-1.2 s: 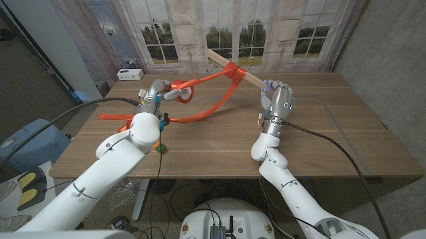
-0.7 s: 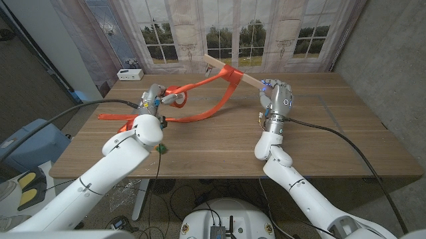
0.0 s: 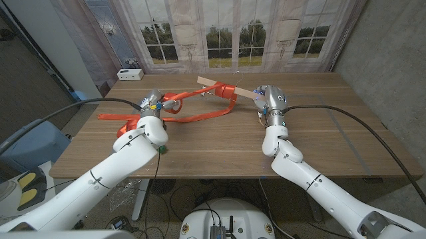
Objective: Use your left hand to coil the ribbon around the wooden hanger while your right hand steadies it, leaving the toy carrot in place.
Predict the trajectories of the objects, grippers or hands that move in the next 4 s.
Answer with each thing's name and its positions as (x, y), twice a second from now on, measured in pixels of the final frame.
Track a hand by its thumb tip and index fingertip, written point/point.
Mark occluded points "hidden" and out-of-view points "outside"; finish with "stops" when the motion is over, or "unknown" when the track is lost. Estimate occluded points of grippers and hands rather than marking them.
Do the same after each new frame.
wooden clip hanger: (230, 90) (229, 100) (230, 104) (231, 108) (231, 110) stops
red ribbon spool: (172, 103) (172, 109) (175, 115) (176, 117) (175, 120) stops
left robot hand: (178, 103)/(164, 96) (179, 109)/(164, 102) (181, 114)/(167, 107) (182, 117)/(168, 110) (182, 119)/(170, 108) (182, 115)/(169, 103) (183, 105)/(171, 94) (183, 95)/(174, 85) (181, 90)/(174, 81)
right robot hand: (255, 98)/(255, 91) (253, 105)/(253, 98) (252, 108)/(252, 102) (252, 109)/(252, 102) (248, 112)/(252, 99) (242, 109)/(249, 97) (240, 101)/(247, 93) (241, 92)/(247, 87) (244, 86)/(248, 82)

